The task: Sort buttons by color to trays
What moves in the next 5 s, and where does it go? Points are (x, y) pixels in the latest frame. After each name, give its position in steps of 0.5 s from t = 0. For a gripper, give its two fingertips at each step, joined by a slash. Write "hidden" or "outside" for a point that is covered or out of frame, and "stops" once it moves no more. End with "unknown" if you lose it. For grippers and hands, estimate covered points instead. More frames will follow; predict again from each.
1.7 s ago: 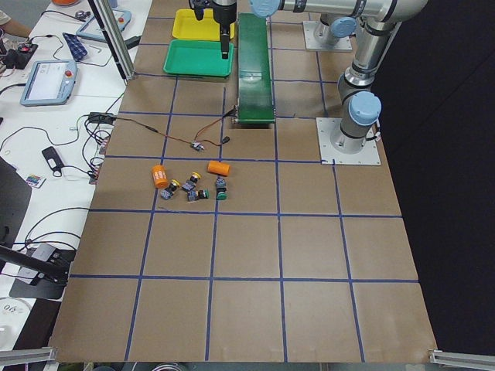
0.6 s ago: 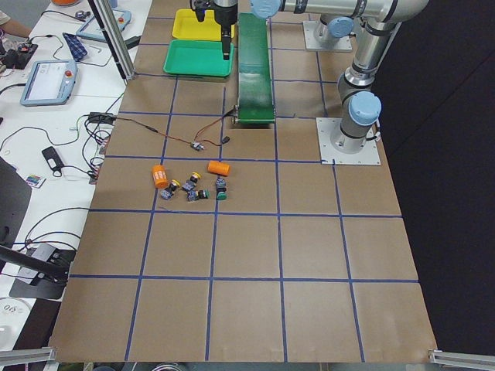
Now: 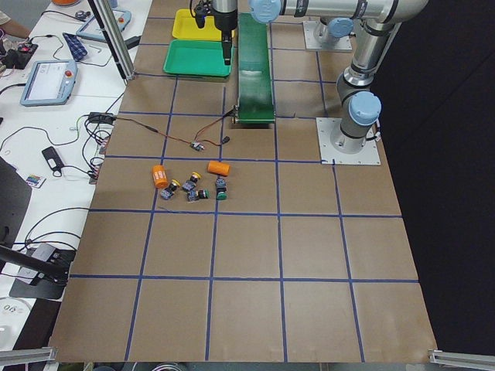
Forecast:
plain orange cylinder: (219, 168) (219, 168) (219, 168) (219, 168) (219, 166) (222, 152) (231, 125) (245, 111) (255, 100) hidden hidden
robot's left gripper: (228, 65)/(227, 49) (228, 100)/(229, 82) (224, 147)/(228, 128) (216, 170)/(224, 152) (217, 176)/(225, 159) (218, 159)/(223, 151) (236, 121)/(244, 115) (250, 105)/(260, 101) (247, 103)/(261, 98) (228, 115)/(244, 104) (222, 153)/(237, 139)

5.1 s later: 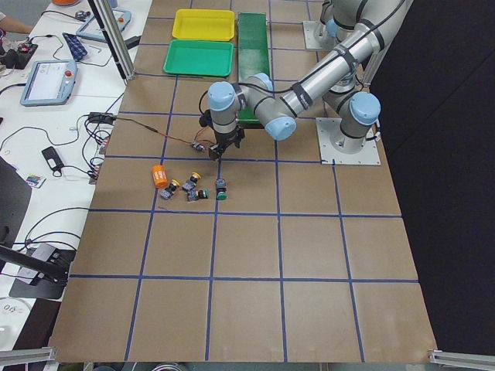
plain orange cylinder: hidden (255, 91) (255, 89) (255, 86) (255, 83) (255, 81) (255, 79) (255, 76) (254, 73) (254, 71) (254, 68)
green push button: (221, 189) (221, 189) (223, 181) (225, 172) (231, 151) (239, 122) (244, 110) (250, 99) hidden hidden (251, 89)
robot's left gripper: (221, 160)/(237, 147) (215, 181)/(234, 172) (214, 188)/(232, 180) (219, 182)/(228, 179) (225, 144)/(234, 141) (239, 106)/(247, 102) (245, 97)/(253, 93) (228, 103)/(244, 94) (185, 130)/(203, 119) (158, 163)/(175, 150) (156, 180)/(172, 166)

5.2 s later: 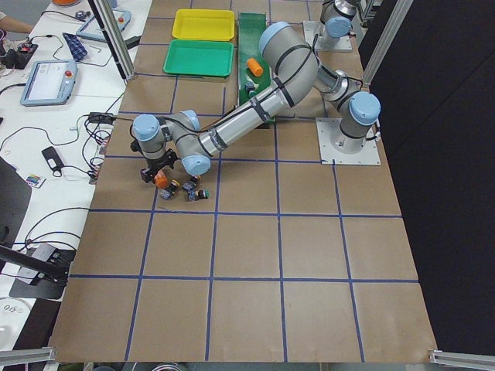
plain orange cylinder: (254, 67) (254, 65) (254, 62) (254, 60) hidden hidden hidden (253, 50) (253, 49) (253, 47) (253, 45)
green push button: (251, 89) (251, 86) hidden hidden hidden hidden hidden (250, 71) (250, 69) (250, 67) (250, 65)
orange cylinder with white print: (159, 176) (166, 172) (188, 150) (220, 117) (233, 109) (245, 102) (257, 95) (257, 90) (257, 88) (257, 86) (257, 83)
robot's left gripper: (155, 182)/(172, 168) (161, 179)/(171, 171) (179, 147)/(187, 139) (222, 118)/(231, 112) (243, 107)/(252, 103) (250, 101)/(259, 97) (237, 105)/(253, 96) (195, 144)/(212, 131) (167, 180)/(179, 162) (160, 196)/(166, 176) (160, 201)/(163, 181)
robot's right gripper: outside outside outside outside outside outside outside (256, 1)/outside stops

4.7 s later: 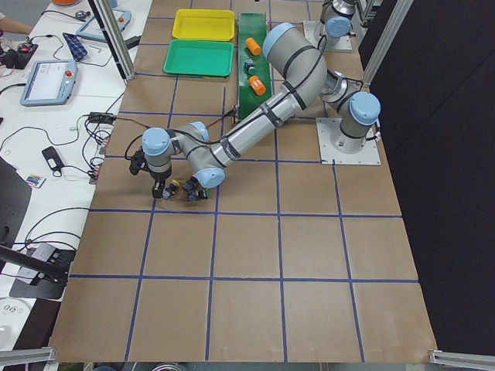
plain orange cylinder: (253, 46) (253, 44) (253, 41) (253, 39) (253, 37) (252, 35) (252, 33) (252, 31) (252, 29) stops
green push button: (250, 66) (250, 64) (250, 62) (250, 59) (250, 57) (250, 55) hidden hidden hidden hidden hidden
orange cylinder with white print: (257, 85) (257, 82) (257, 79) (256, 77) (256, 75) (256, 72) hidden hidden hidden hidden hidden
yellow push button: (169, 189) (169, 189) (170, 189) (172, 183) (176, 166) (179, 149) (217, 109) hidden hidden hidden hidden
robot's left gripper: (159, 197)/(163, 178) (162, 203)/(164, 183) (168, 202)/(170, 182) (170, 196)/(171, 182) (169, 182)/(169, 172) (181, 155)/(180, 145) (220, 114)/(218, 106) (244, 95)/(244, 87) (248, 99)/(247, 90) (232, 102)/(231, 86) (204, 143)/(202, 124)
robot's right gripper: (257, 4)/outside (255, 4)/outside (254, 3)/outside (254, 3)/outside outside outside (243, 1)/outside (237, 7)/(251, 1) (233, 18)/(248, 13) (234, 31)/(249, 25) (236, 42)/(250, 36)

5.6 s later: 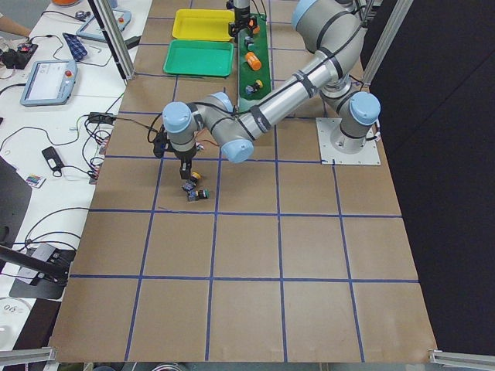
plain orange cylinder: (252, 26) (252, 23) (252, 20) (251, 18) (251, 16) (251, 14) (251, 13) (251, 11) (249, 10) (245, 9) (241, 9)
green push button: (249, 43) (249, 40) (250, 38) (246, 35) (232, 31) (218, 27) (208, 35) (205, 44) (203, 49) stops
orange cylinder with white print: (253, 60) (253, 58) (253, 56) (253, 54) hidden hidden hidden hidden (251, 41) stops
yellow push button: (254, 87) (253, 84) (253, 81) (253, 78) (253, 77) (252, 75) hidden hidden hidden hidden hidden
green push button: (198, 195) (198, 191) (199, 187) (204, 176) (224, 140) (244, 104) (250, 94) (251, 92) (251, 89) (251, 87) (251, 84)
robot's left gripper: (192, 196)/(196, 175) (194, 202)/(199, 182) (197, 198)/(200, 186) (201, 178)/(202, 171) (222, 122)/(222, 116) (245, 98)/(245, 93) (252, 98)/(252, 92) (244, 98)/(245, 82) (205, 135)/(206, 117) (184, 179)/(184, 159) (188, 190)/(186, 171)
robot's right gripper: (239, 43)/(254, 38) (239, 41)/(253, 35) (243, 42)/(257, 35) (247, 42)/(256, 37) (239, 33)/(246, 30) (217, 29)/(223, 27) (204, 39)/(211, 37) (201, 36)/(214, 31) (213, 14)/(227, 7) (222, 6)/outside (223, 7)/outside

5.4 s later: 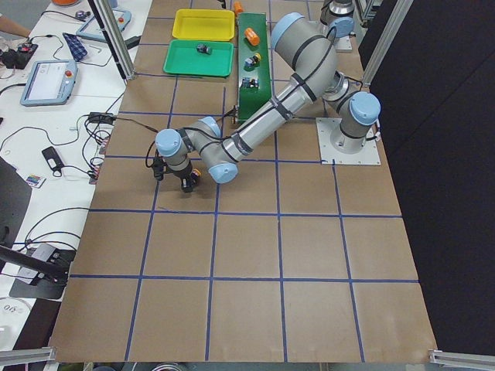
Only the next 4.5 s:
orange cylinder with white print: (251, 36) hidden hidden hidden hidden hidden hidden (251, 22) hidden hidden
yellow push button: (252, 60) hidden hidden hidden hidden hidden hidden (251, 45) stops
green push button: (251, 83) (250, 81) (250, 78) hidden hidden hidden hidden (250, 66) (250, 64) (250, 62)
yellow push button: (191, 179) (209, 147) (227, 116) (239, 100) (245, 97) (251, 93) (251, 91) (251, 89) (251, 87) (251, 85)
robot's left gripper: (191, 189)/(189, 172) (194, 177)/(193, 169) (211, 125)/(210, 118) (242, 97)/(243, 91) (247, 96)/(248, 89) (249, 99)/(250, 92) (239, 88)/(241, 73) (225, 65)/(228, 50) (221, 72)/(222, 57) (222, 67)/(223, 52)
robot's right gripper: (226, 10)/(237, 1) (229, 13)/(235, 2) (232, 16)/(234, 5) (233, 21)/(233, 12) (233, 22)/(233, 13) (233, 23)/(233, 13) (236, 25)/(235, 15) (242, 35)/(241, 26) (247, 39)/(243, 31) (254, 45)/(251, 37)

